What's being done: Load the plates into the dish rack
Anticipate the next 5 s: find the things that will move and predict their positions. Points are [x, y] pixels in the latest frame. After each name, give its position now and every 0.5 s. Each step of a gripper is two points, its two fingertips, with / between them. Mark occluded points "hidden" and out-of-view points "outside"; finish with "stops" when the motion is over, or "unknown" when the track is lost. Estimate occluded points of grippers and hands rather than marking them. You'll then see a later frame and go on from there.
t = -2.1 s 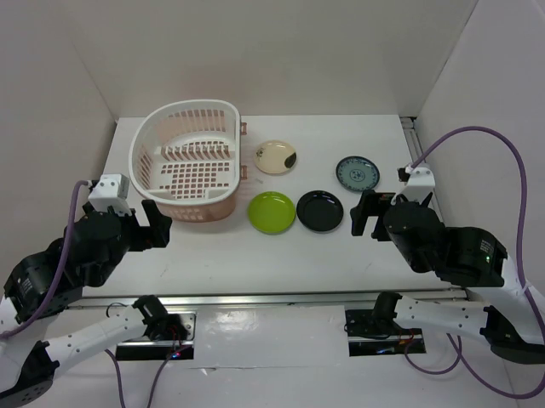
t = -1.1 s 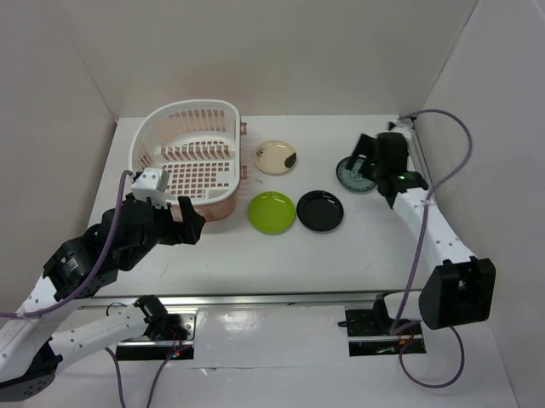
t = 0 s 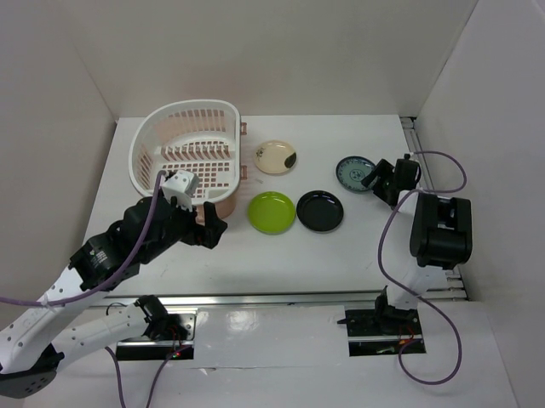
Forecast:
blue patterned plate: [358, 173] [355, 172] [358, 170] [355, 154] [320, 147] [273, 196] [255, 221] [255, 215] [253, 209] [239, 169] [220, 97]
robot's left gripper: [198, 213]/[226, 223] [196, 212]/[225, 222] [194, 213]/[223, 222] [195, 217]/[224, 226] [208, 208]/[236, 218] [214, 197]/[242, 206] [221, 201]/[240, 207] [226, 203]/[244, 210] [235, 207]/[235, 207] [219, 187]/[219, 187] [207, 100]/[207, 100]
robot's right gripper: [364, 181]/[381, 194] [369, 179]/[375, 184] [372, 180]/[372, 180] [386, 166]/[386, 166] [338, 141]/[338, 141] [294, 189]/[295, 189] [279, 205]/[279, 205] [278, 197]/[278, 197] [279, 194]/[279, 194] [263, 171]/[290, 162] [290, 162]/[319, 162]

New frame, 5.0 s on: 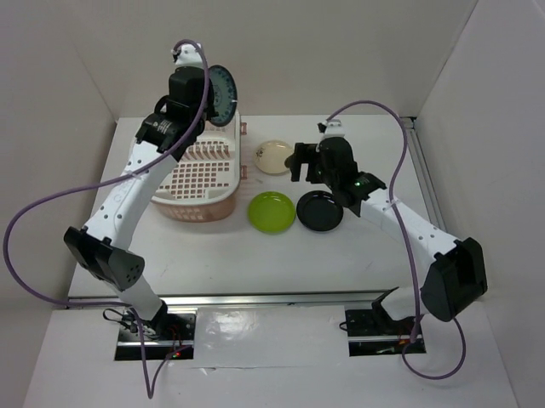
blue patterned plate: [220, 96] hidden hidden hidden hidden hidden hidden hidden [169, 141] stops
robot's left gripper: [203, 100]/[203, 100] [165, 136]/[165, 136] [141, 137]/[141, 137] [148, 134]/[148, 134] [154, 136]/[154, 136] [159, 136]/[159, 136] [161, 139]/[162, 139] [153, 137]/[162, 137] [149, 130]/[176, 128] [168, 105]/[195, 97] [222, 135]/[241, 126]
robot's right gripper: [293, 166]/[322, 165] [305, 189]/[333, 189] [298, 196]/[326, 195] [298, 199]/[326, 198] [294, 200]/[321, 197] [290, 197]/[317, 194] [286, 194]/[314, 192] [284, 195]/[311, 192] [284, 190]/[311, 188] [310, 161]/[333, 167] [288, 155]/[307, 161]

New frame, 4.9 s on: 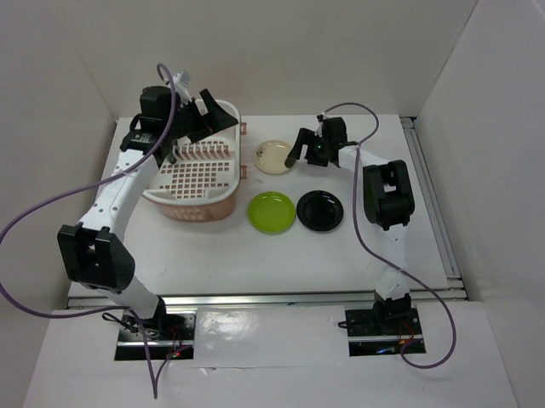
cream plate with dark patch: [275, 157] [275, 157] [274, 157] [282, 138] [284, 117] [257, 147] [259, 141] [241, 130] [193, 98] hidden hidden
robot's left gripper: [217, 130]/[236, 120] [222, 135]/[242, 127] [222, 142]/[241, 133] [221, 139]/[241, 132] [228, 134]/[249, 127] [233, 134]/[250, 128] [245, 135]/[246, 134] [227, 118]/[229, 118] [176, 99]/[178, 99] [171, 112]/[172, 112] [174, 121]/[176, 121]
robot's right gripper: [289, 157]/[308, 162] [286, 155]/[298, 159] [290, 159]/[292, 160] [302, 154]/[302, 154] [307, 105]/[307, 105] [280, 142]/[280, 142] [282, 135]/[282, 135] [279, 126]/[299, 131] [288, 137]/[310, 141] [289, 149]/[310, 153] [284, 152]/[305, 156]

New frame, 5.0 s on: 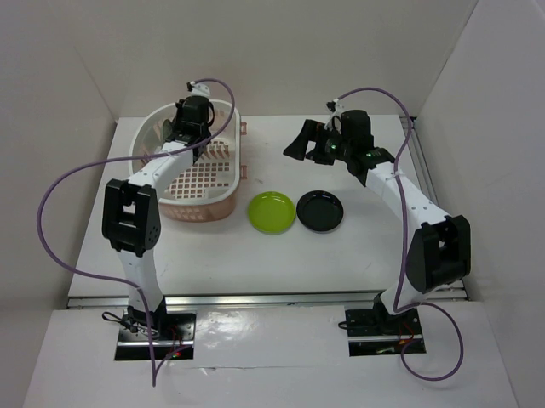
robot's left gripper: [174, 121]/[176, 121] [171, 125]/[173, 125] [175, 124]/[176, 124] [178, 130]/[180, 130] [177, 131]/[178, 131] [175, 132]/[178, 132] [166, 133]/[185, 135] [169, 121]/[196, 121] [213, 114]/[235, 110] [296, 162]/[311, 166] [294, 174]/[309, 177]
robot's right gripper: [284, 152]/[305, 156] [282, 155]/[302, 159] [280, 152]/[300, 156] [279, 153]/[298, 158] [277, 153]/[297, 158] [277, 153]/[296, 158] [277, 153]/[296, 158] [281, 155]/[303, 160] [321, 174]/[345, 183] [338, 218]/[357, 230] [335, 214]/[347, 222]

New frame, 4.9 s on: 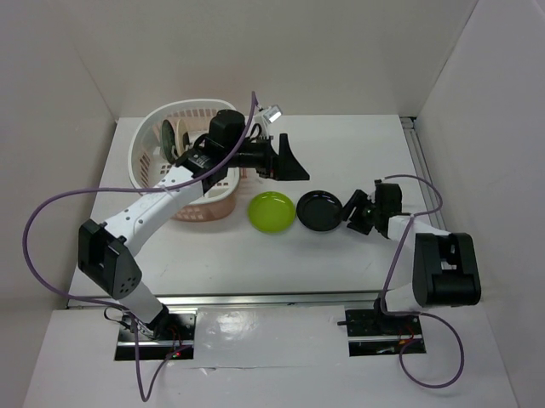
black plate: [320, 211] [318, 210] [333, 199] [338, 169] [316, 171] [304, 168] [282, 129] hidden hidden hidden hidden
robot's left gripper: [294, 173]/[309, 177] [294, 174]/[309, 177] [293, 175]/[308, 178] [291, 170]/[309, 173] [286, 166]/[305, 170] [293, 167]/[294, 167] [245, 112]/[246, 112] [194, 110]/[195, 110] [192, 119]/[192, 119] [186, 126]/[187, 126] [187, 128]/[188, 128]
robot's right gripper: [336, 215]/[348, 224] [336, 215]/[339, 217] [353, 206]/[353, 206] [356, 179]/[356, 179] [338, 176]/[338, 176] [322, 172]/[338, 178] [326, 178]/[346, 189] [315, 186]/[336, 195] [310, 187]/[332, 195] stops

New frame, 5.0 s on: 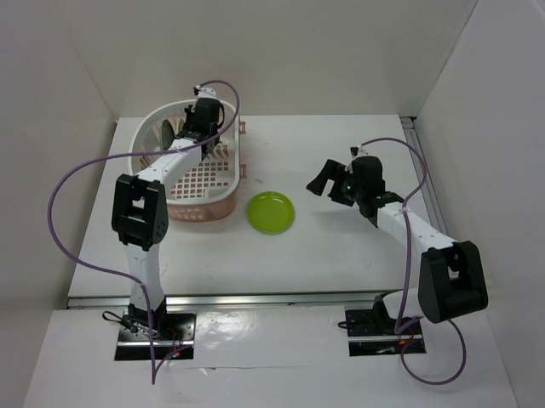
green plate: [270, 212] [270, 212] [270, 212] [270, 212] [270, 212] [270, 211] [282, 200] [295, 183] [302, 156] [288, 149] [260, 108]
robot's left gripper: [187, 128]/[188, 128] [187, 133]/[188, 133] [184, 138]/[196, 139] [188, 126]/[206, 126] [228, 110]/[257, 118] [263, 147]/[280, 157] [263, 150]/[279, 161] [252, 145]/[274, 150] [258, 141]/[281, 144] [277, 147]/[277, 147] [248, 103]/[248, 103]
robot's right gripper: [308, 186]/[329, 194] [308, 186]/[329, 194] [307, 186]/[329, 194] [307, 190]/[328, 198] [296, 205]/[315, 213] [285, 212]/[296, 216] [287, 210]/[287, 210] [324, 177]/[325, 177] [322, 160]/[322, 160] [318, 157]/[321, 158] [313, 154]/[335, 163]

